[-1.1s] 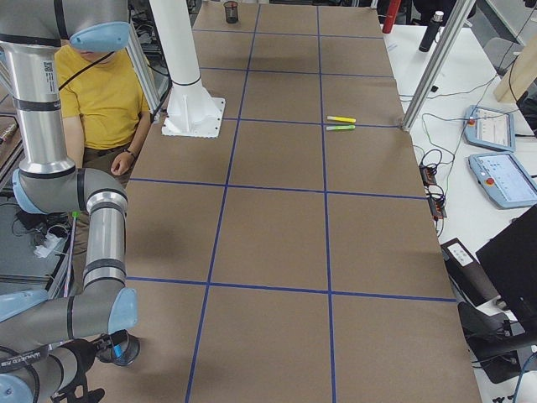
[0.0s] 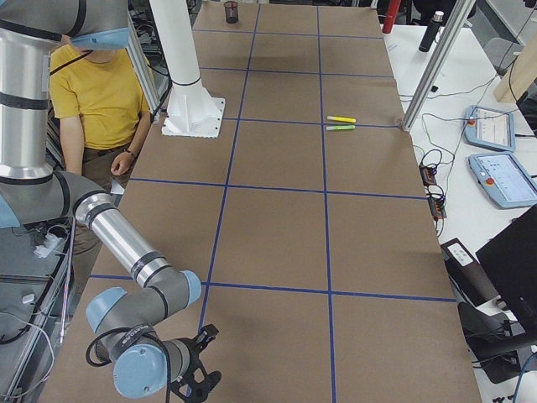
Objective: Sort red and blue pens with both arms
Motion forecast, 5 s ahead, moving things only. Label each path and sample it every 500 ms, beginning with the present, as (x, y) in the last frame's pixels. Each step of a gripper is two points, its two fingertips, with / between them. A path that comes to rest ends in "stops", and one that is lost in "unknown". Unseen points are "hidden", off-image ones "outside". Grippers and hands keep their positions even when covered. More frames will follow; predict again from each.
black two-finger gripper: (216, 332)/(211, 327) (250, 308)/(244, 305) (268, 298)/(264, 295) (285, 290)/(283, 287) (298, 284)/(298, 281) (296, 287)/(296, 283) (294, 289)/(294, 285) (293, 291)/(293, 287) stops

